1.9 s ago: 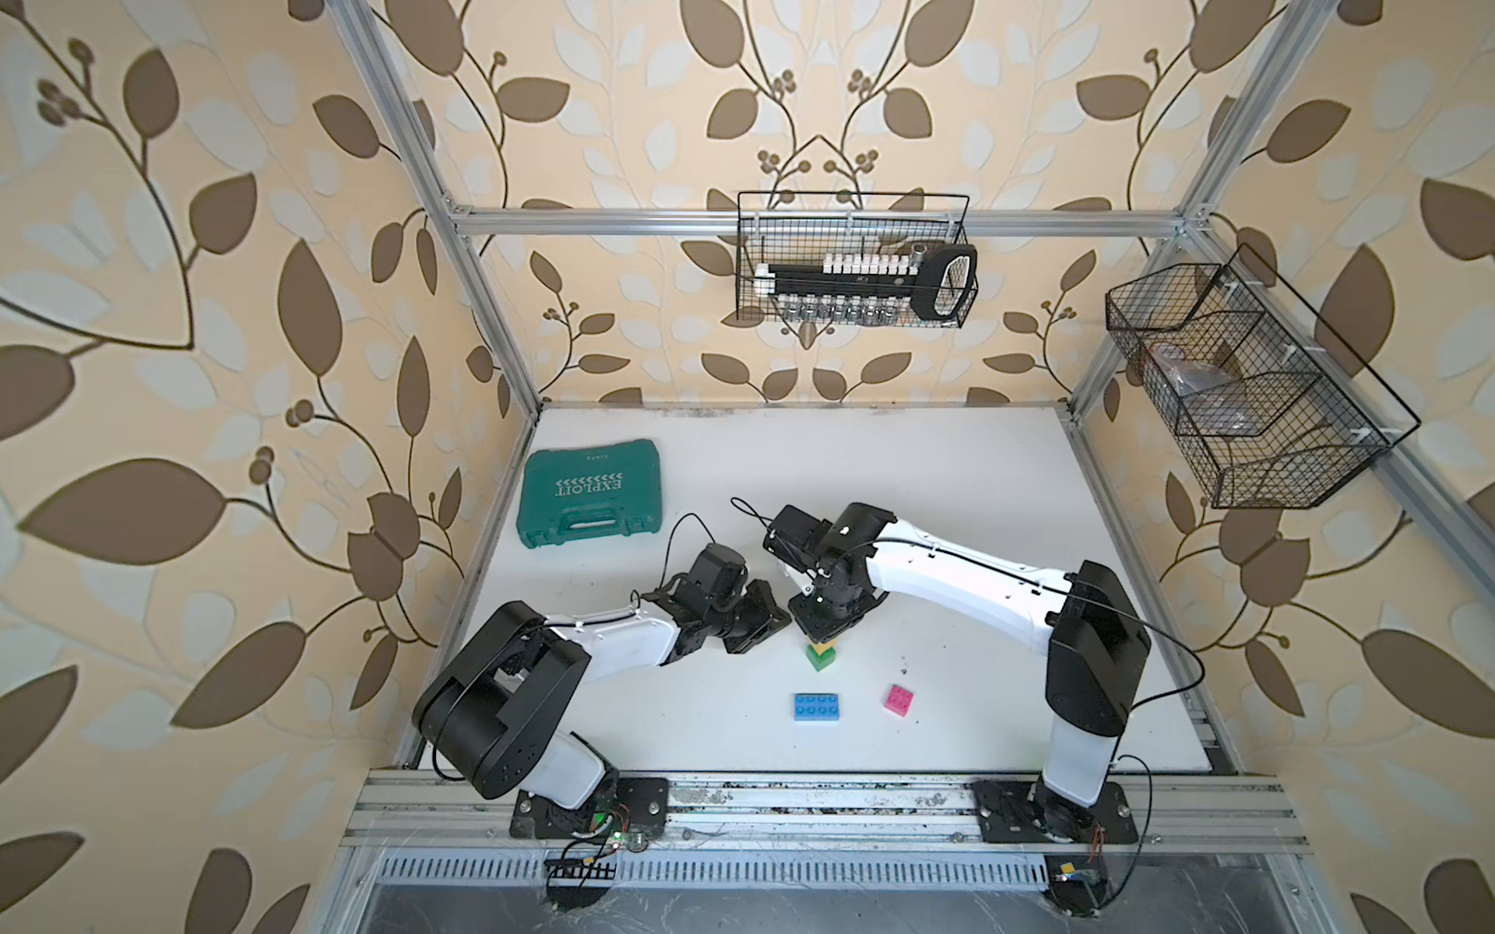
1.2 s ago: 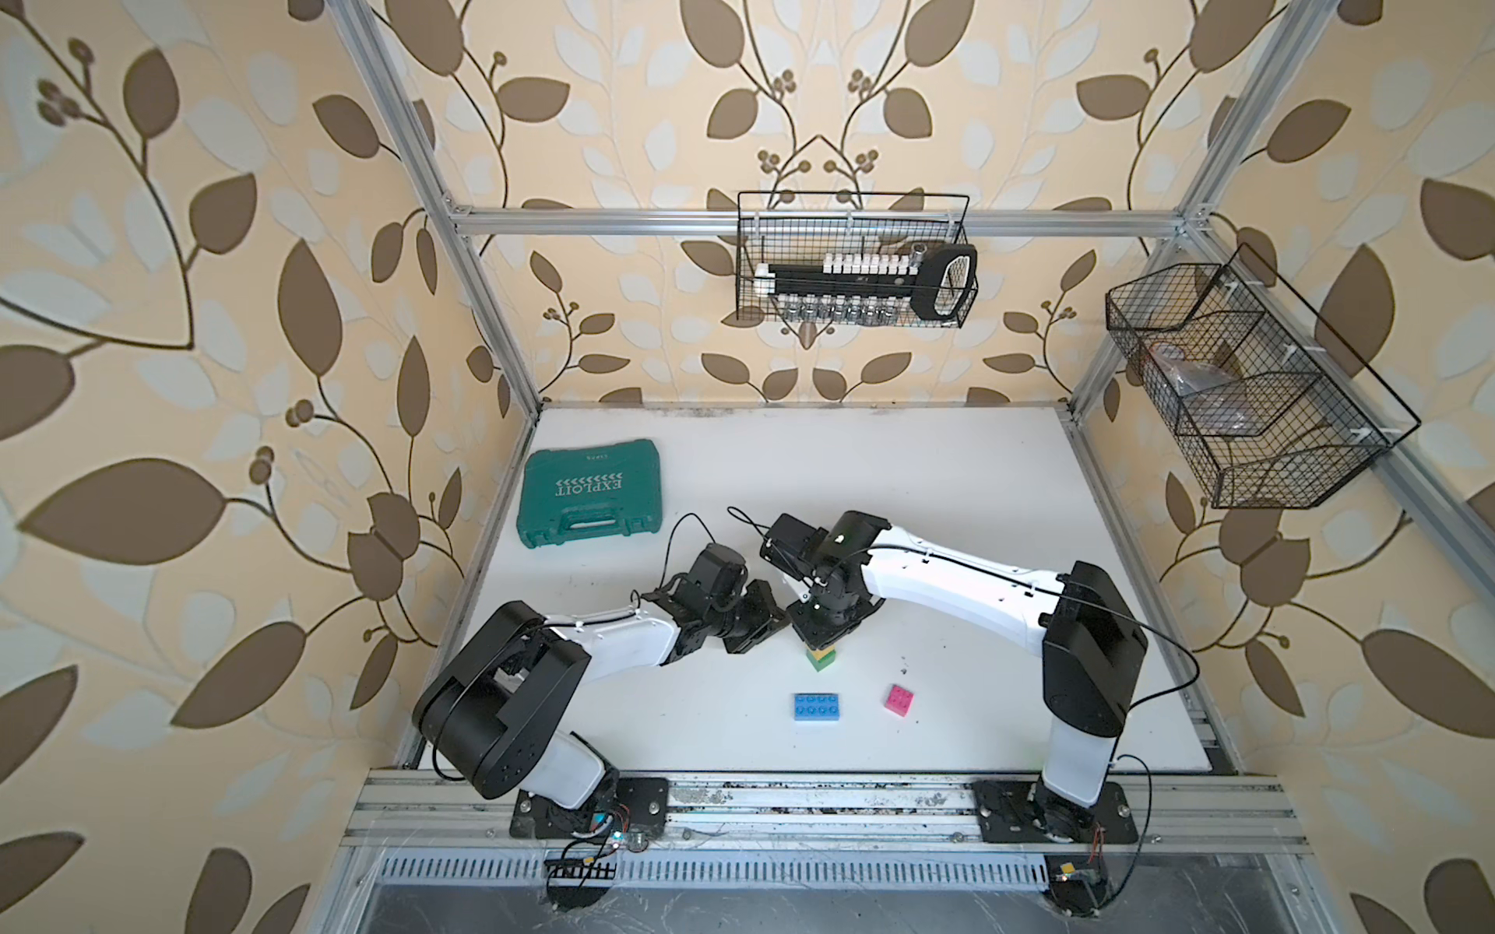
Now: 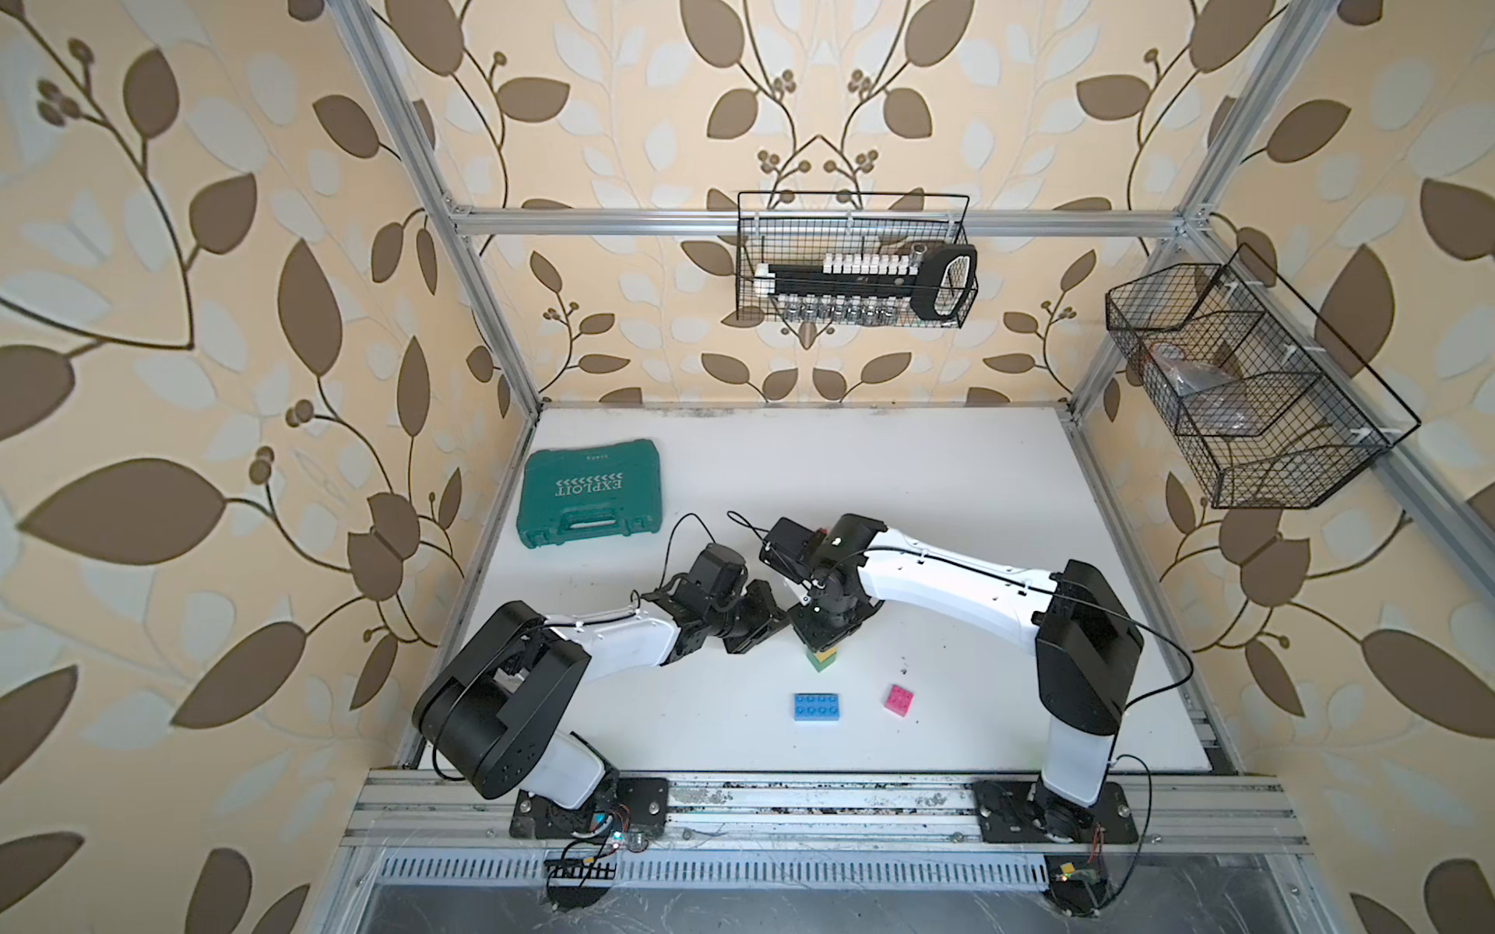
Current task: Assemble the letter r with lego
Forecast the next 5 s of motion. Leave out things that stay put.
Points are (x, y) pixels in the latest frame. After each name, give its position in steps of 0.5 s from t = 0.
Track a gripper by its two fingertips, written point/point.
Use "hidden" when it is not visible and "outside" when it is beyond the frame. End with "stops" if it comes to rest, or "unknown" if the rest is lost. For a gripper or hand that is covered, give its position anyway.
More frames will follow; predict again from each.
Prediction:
blue lego brick: (815, 705) (815, 705) (815, 705) (815, 705) (815, 705) (815, 705) hidden hidden hidden hidden (815, 668)
robot's left gripper: (789, 620)/(790, 619) (789, 620)/(790, 619) (788, 624)/(789, 623) (788, 613)/(789, 612) (770, 605)/(772, 604) (713, 615)/(753, 595) (677, 623)/(722, 604) (675, 627)/(722, 608) (677, 630)/(723, 610) (682, 630)/(727, 611) (692, 620)/(736, 603)
robot's right gripper: (816, 643)/(828, 635) (817, 645)/(829, 637) (816, 647)/(828, 638) (805, 636)/(817, 628) (820, 635)/(852, 614) (803, 725)/(818, 684) (798, 736)/(808, 688) (806, 703)/(820, 663) (806, 712)/(818, 675) (810, 699)/(813, 690) (848, 648)/(856, 635)

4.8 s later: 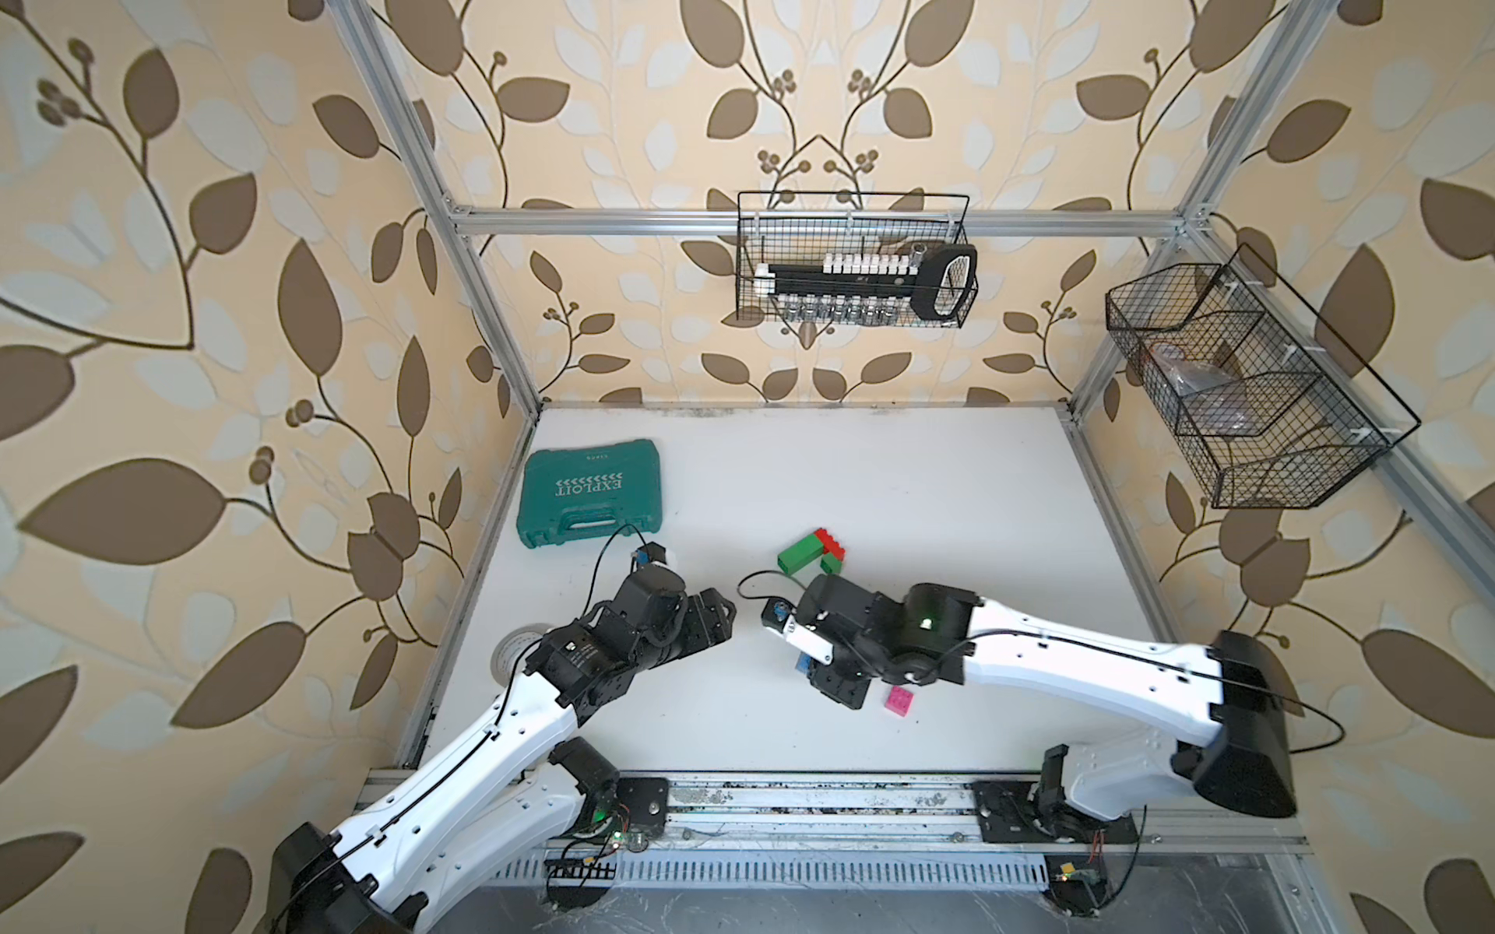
blue lego brick: (815, 668) hidden hidden (937, 705) (911, 702) hidden hidden (920, 719) hidden hidden hidden
pink lego brick: (897, 698) (897, 698) (897, 698) (897, 698) (878, 701) (865, 703) (864, 703) (864, 703) (854, 703) (839, 702) (825, 700)
robot's right gripper: (814, 672)/(820, 659) (874, 664)/(883, 654) (857, 665)/(866, 654) (914, 675)/(928, 672) (909, 699)/(922, 696) (875, 665)/(888, 658) (874, 673)/(874, 657) (929, 731)/(925, 715) (894, 712)/(891, 697) (853, 705)/(854, 690) (818, 645)/(823, 630)

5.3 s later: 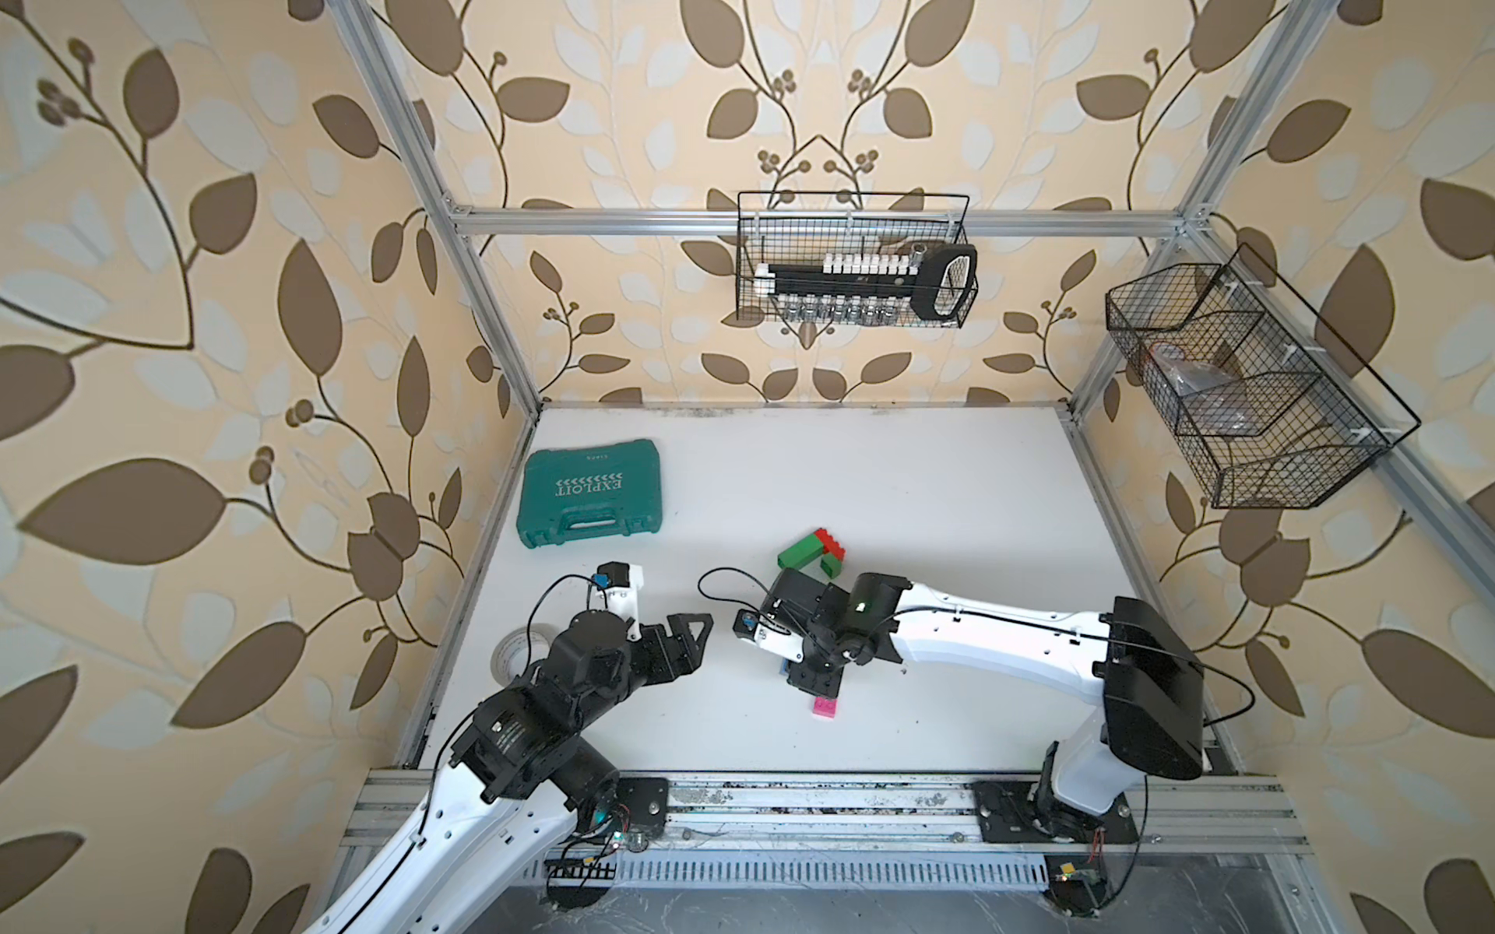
blue lego brick: hidden hidden hidden hidden hidden hidden hidden hidden hidden (787, 604) (846, 613)
robot's left gripper: (665, 630)/(710, 620) (660, 627)/(705, 622) (660, 628)/(705, 623) (660, 627)/(705, 622) (661, 628)/(707, 623) (660, 628)/(706, 623) (634, 638)/(682, 627) (623, 632)/(670, 618) (620, 634)/(666, 620) (658, 649)/(709, 631) (744, 626)/(787, 607)
robot's right gripper: (797, 675)/(801, 660) (799, 700)/(803, 685) (796, 702)/(799, 687) (787, 701)/(790, 686) (787, 684)/(793, 671) (750, 648)/(757, 635) (716, 652)/(725, 640) (718, 657)/(727, 645) (711, 662)/(719, 649) (788, 588)/(799, 577) (844, 609)/(856, 600)

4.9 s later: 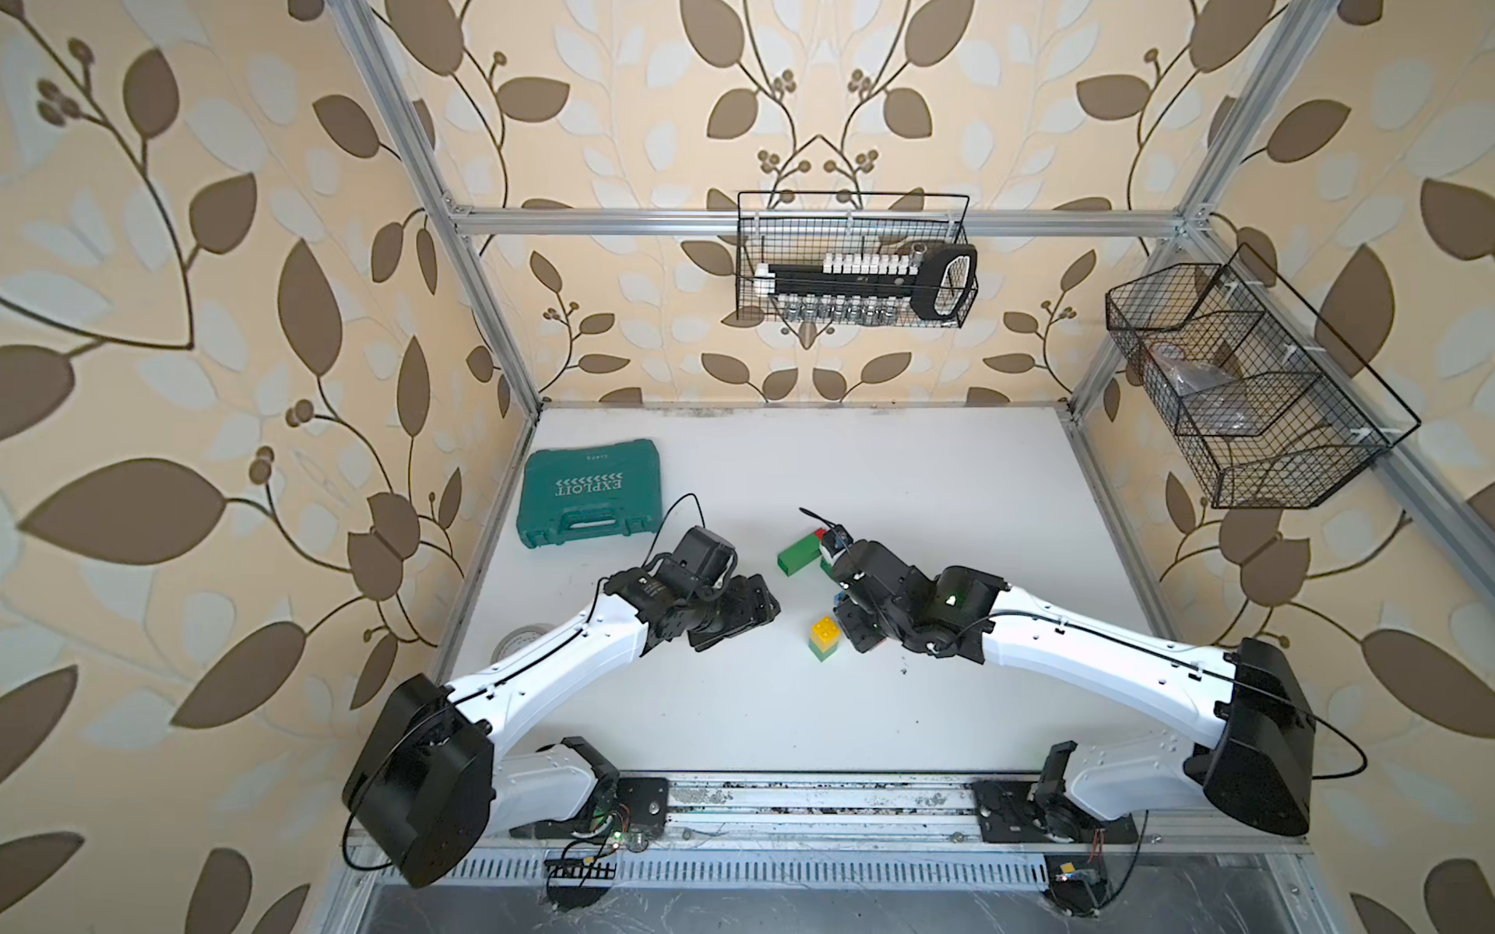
robot's left gripper: (734, 628)/(778, 609) (781, 613)/(811, 596) (792, 608)/(807, 597) (792, 607)/(806, 597) (792, 607)/(805, 598) (792, 607)/(805, 598) (792, 607)/(805, 598) (792, 606)/(806, 597) (793, 606)/(805, 597) (797, 604)/(805, 598) (786, 602)/(793, 597)
robot's right gripper: (845, 606)/(857, 597) (830, 621)/(842, 612) (821, 622)/(832, 612) stops

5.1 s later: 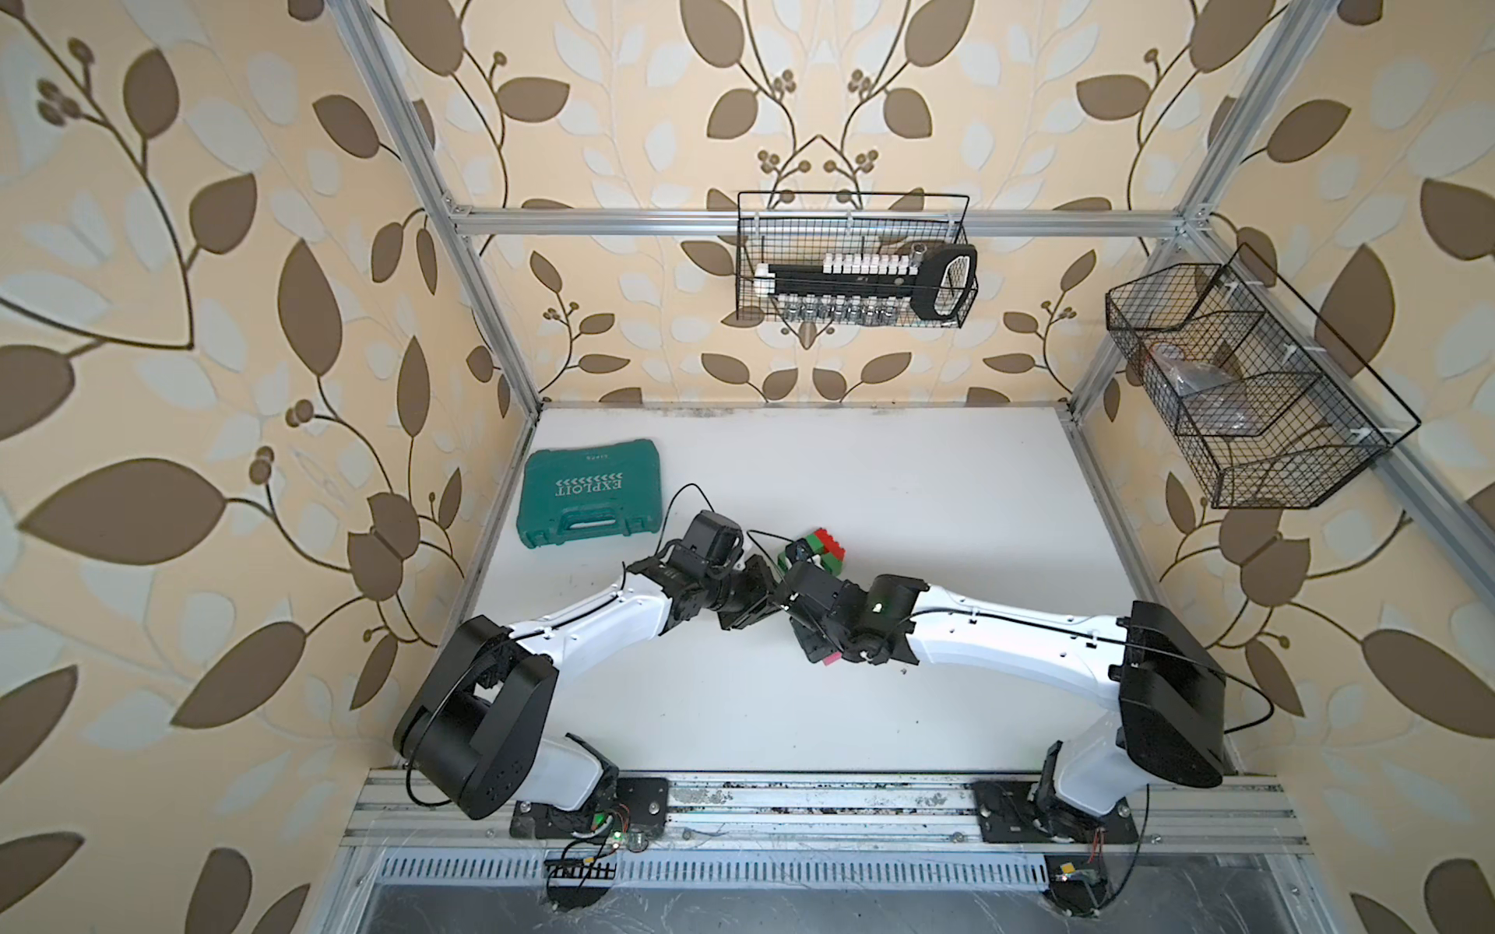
green lego brick: hidden hidden hidden hidden hidden hidden (853, 630) (824, 623) (786, 619) (775, 629) (769, 635)
yellow lego brick: hidden hidden hidden hidden hidden hidden (862, 619) (839, 612) (806, 609) (795, 618) (792, 626)
blue lego brick: hidden hidden hidden (850, 651) (854, 651) (857, 644) (872, 628) (859, 616) (830, 612) (818, 620) (815, 628)
pink lego brick: (829, 651) (831, 651) (842, 655) (860, 665) (864, 665) (866, 659) (879, 648) (861, 636) (827, 632) (815, 643) (811, 654)
robot's left gripper: (786, 603)/(792, 598) (781, 603)/(787, 598) (776, 606)/(782, 601) (769, 607)/(776, 601) (768, 608)/(775, 603) (768, 611)/(775, 605) (767, 610)/(775, 605) (764, 607)/(772, 602) (755, 607)/(773, 595) (744, 604)/(772, 587) (735, 604)/(775, 582)
robot's right gripper: (811, 624)/(824, 617) (812, 625)/(824, 617) (819, 629)/(830, 620) (835, 640)/(847, 631) (840, 639)/(851, 631) (837, 636)/(849, 627) (860, 627)/(872, 619) (855, 595)/(865, 594) (824, 594)/(831, 596) (814, 604)/(820, 607) (810, 611)/(822, 618)

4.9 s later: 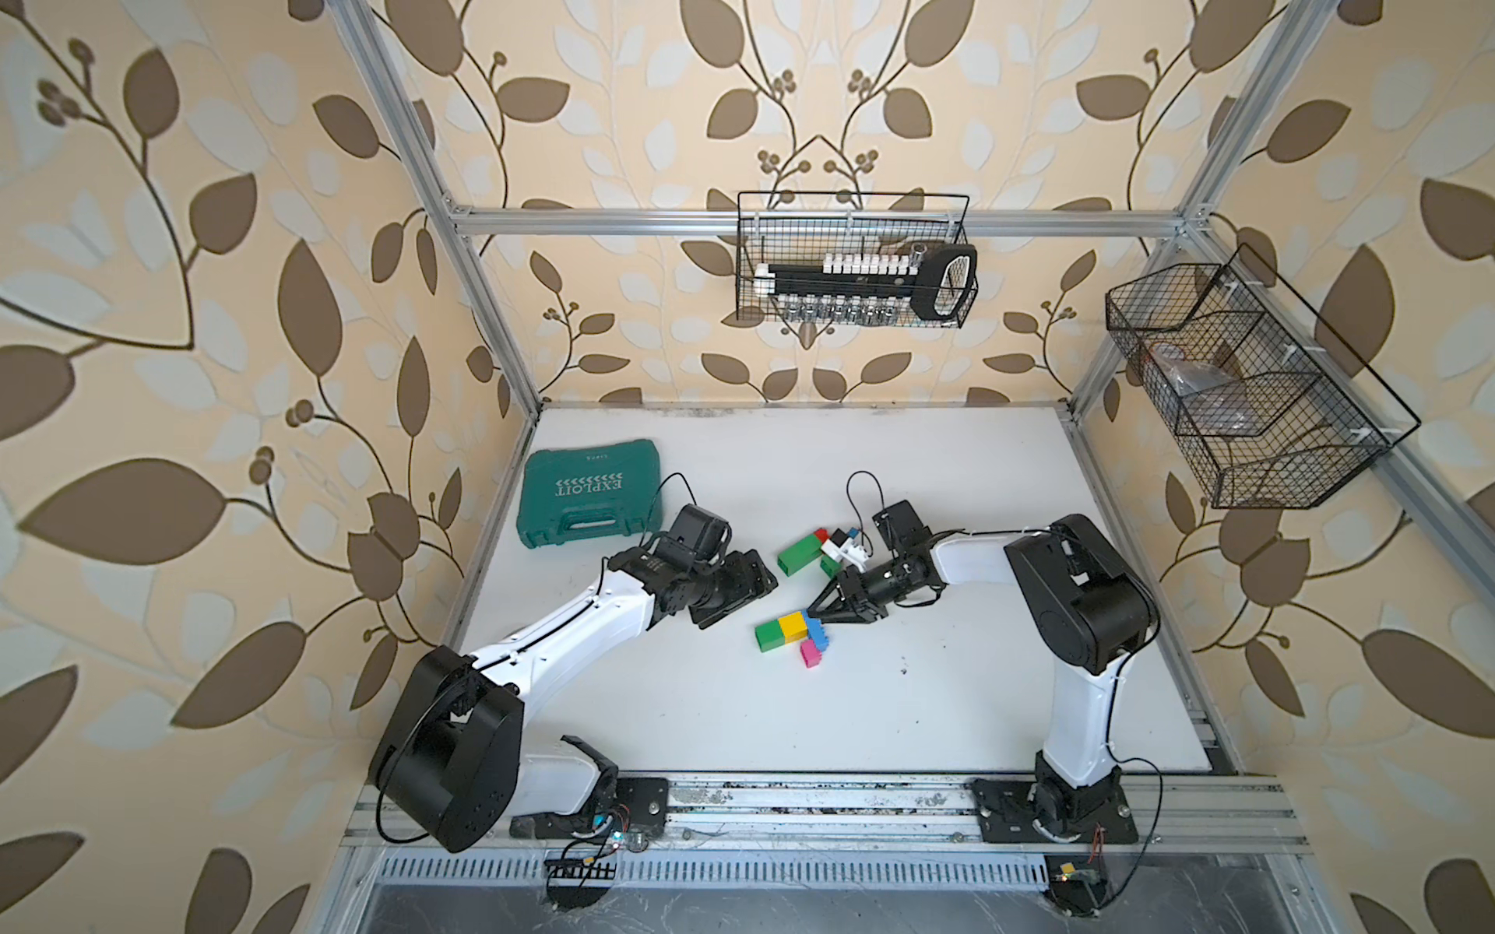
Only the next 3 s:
robot's left gripper: (735, 605)/(775, 583) (733, 589)/(777, 572) (668, 505)/(726, 520) (573, 530)/(632, 512) (572, 540)/(628, 521) (589, 533)/(645, 525) (606, 553)/(659, 548)
robot's right gripper: (811, 612)/(821, 618) (819, 590)/(838, 594) (908, 509)/(952, 484) (1013, 523)/(1081, 530) (987, 510)/(1049, 516) (959, 538)/(1015, 535) (956, 537)/(1011, 533)

